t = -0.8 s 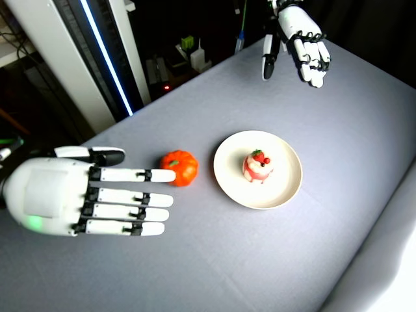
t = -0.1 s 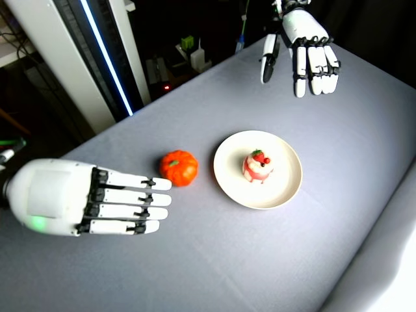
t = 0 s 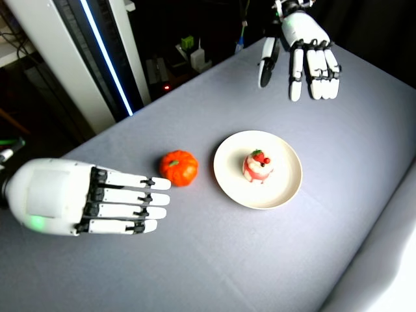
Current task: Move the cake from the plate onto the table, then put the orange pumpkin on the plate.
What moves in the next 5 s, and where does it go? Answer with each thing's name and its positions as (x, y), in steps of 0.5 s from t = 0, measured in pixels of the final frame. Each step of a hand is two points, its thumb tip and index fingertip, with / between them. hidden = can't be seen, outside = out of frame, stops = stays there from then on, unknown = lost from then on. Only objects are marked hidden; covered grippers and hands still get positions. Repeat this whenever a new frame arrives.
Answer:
small strawberry cake: (257, 167) (257, 167) (257, 167) (260, 162) (263, 157) (274, 113) (273, 109) stops
left robot hand: (120, 180)/(170, 184) (130, 171)/(174, 180) (129, 180)/(177, 179) (129, 180)/(177, 178) (129, 180)/(176, 178) (129, 179)/(177, 177) (133, 173)/(177, 170) (146, 166)/(184, 159) (162, 161)/(197, 151) (176, 158)/(205, 150) (215, 147)/(241, 138)
right robot hand: (262, 86)/(294, 100) (247, 125)/(266, 159) (240, 142)/(250, 179) (245, 145)/(254, 174) (250, 148)/(257, 170) (261, 106)/(268, 125) (256, 100)/(274, 122) (249, 87)/(284, 105) (246, 77)/(291, 89) (245, 74)/(289, 86) (249, 72)/(295, 76)

